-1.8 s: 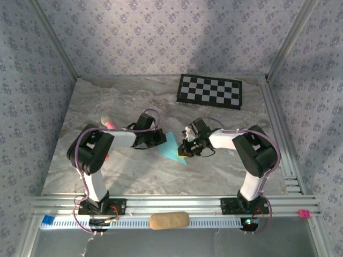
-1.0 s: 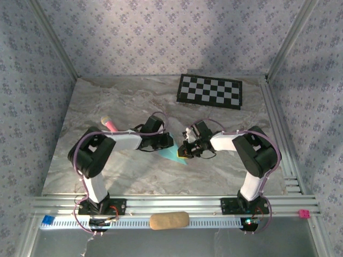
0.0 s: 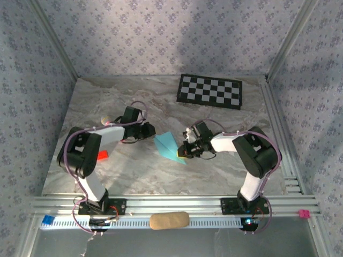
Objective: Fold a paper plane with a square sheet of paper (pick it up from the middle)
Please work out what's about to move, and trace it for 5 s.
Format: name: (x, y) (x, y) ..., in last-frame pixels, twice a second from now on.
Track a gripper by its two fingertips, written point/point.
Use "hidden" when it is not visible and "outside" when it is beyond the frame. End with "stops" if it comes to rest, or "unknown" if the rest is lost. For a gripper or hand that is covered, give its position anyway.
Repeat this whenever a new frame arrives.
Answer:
light blue folded paper: (169, 147) (169, 147) (169, 147) (169, 147) (169, 147) (170, 147) (170, 147) (170, 147) (179, 140) (190, 132) (192, 131)
robot's left gripper: (153, 134)/(155, 133) (170, 140)/(172, 139) (170, 145)/(172, 145) (170, 145)/(172, 145) (171, 145)/(173, 145) (171, 145)/(173, 144) (171, 145)/(173, 144) (171, 145)/(173, 144) (170, 135)/(176, 133) (157, 133)/(165, 131) (145, 133)/(153, 130)
robot's right gripper: (178, 156)/(178, 156) (178, 156)/(178, 156) (183, 153)/(184, 154) (186, 160)/(190, 162) (186, 162)/(190, 164) (185, 161)/(189, 164) (182, 156)/(185, 158) (183, 157)/(183, 158) (188, 154)/(188, 154) (198, 147)/(198, 147) (199, 147)/(199, 147)

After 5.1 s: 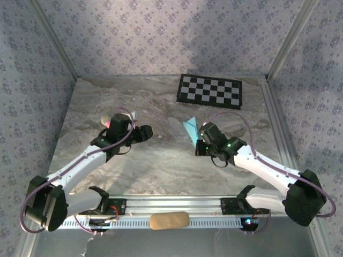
light blue folded paper: (192, 131) (191, 126) (187, 133) (183, 140) (178, 145) (178, 147) (177, 149) (174, 149) stops
robot's left gripper: (144, 133)/(152, 131) (139, 139)/(147, 136) (136, 141)/(144, 137) (125, 138)/(132, 132) (126, 141)/(134, 135) (140, 141)/(146, 137) (154, 141)/(158, 138) (166, 137)/(168, 136) (170, 144)/(171, 143) stops
robot's right gripper: (199, 147)/(199, 147) (197, 144)/(197, 144) (206, 144)/(207, 144) (188, 155)/(188, 155) (173, 161)/(178, 158) (180, 151)/(181, 151) (178, 153)/(179, 153) (171, 154)/(172, 155) (170, 154)/(171, 155) (182, 143)/(187, 147) (185, 148)/(189, 151)

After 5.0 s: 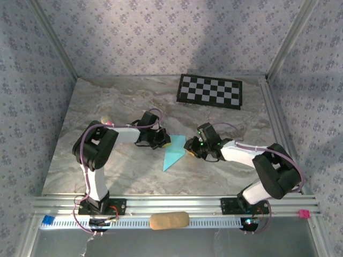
light blue folded paper: (173, 150) (173, 150) (173, 150) (173, 150) (173, 150) (174, 150) (177, 148) (180, 145) stops
robot's left gripper: (170, 143)/(171, 143) (170, 143)/(171, 143) (170, 143)/(171, 143) (170, 143)/(171, 143) (170, 143)/(171, 143) (170, 143)/(172, 142) (170, 137)/(176, 137) (172, 156)/(179, 161) (170, 154)/(176, 158) stops
robot's right gripper: (185, 148)/(189, 151) (182, 150)/(186, 153) (180, 150)/(184, 153) (180, 146)/(183, 149) (178, 142)/(181, 145) (180, 144)/(180, 144) (186, 143)/(186, 143) stops

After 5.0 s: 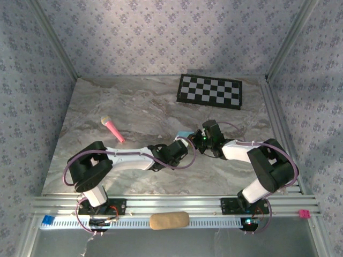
robot's right gripper: (186, 140)/(186, 140) (186, 140)/(186, 140) (186, 140)/(186, 140) (186, 140)/(186, 140) (190, 138)/(193, 142) (189, 137)/(192, 141) (189, 140)/(189, 140) (189, 140)/(189, 141) (189, 140)/(189, 141) (189, 140)/(189, 141) (198, 132)/(203, 138)

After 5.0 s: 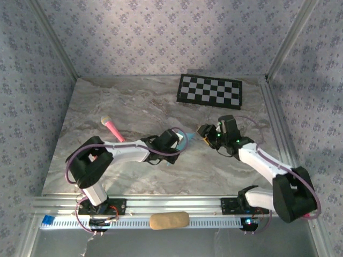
robot's left gripper: (176, 155)/(176, 155) (180, 154)/(181, 154) (181, 156)/(181, 156) (183, 156)/(184, 156) (184, 156)/(184, 156) (183, 156)/(183, 155) (182, 155)/(182, 155) (182, 155)/(182, 155) (182, 155)/(182, 155) (179, 158)/(180, 158) (179, 159)/(180, 159)
robot's right gripper: (198, 132)/(204, 138) (204, 140)/(209, 146) (199, 143)/(205, 148) (194, 144)/(198, 147) (189, 147)/(190, 147) (184, 144)/(185, 144) stops

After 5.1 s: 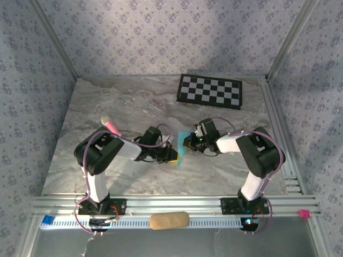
robot's left gripper: (179, 160)/(179, 160) (179, 163)/(179, 163) (178, 165)/(178, 165) (178, 165)/(178, 165) (177, 167)/(177, 166) (174, 169)/(176, 169) (175, 158)/(177, 158) (184, 152)/(185, 151) (184, 157)/(185, 157) (181, 160)/(182, 160) (176, 166)/(177, 166)

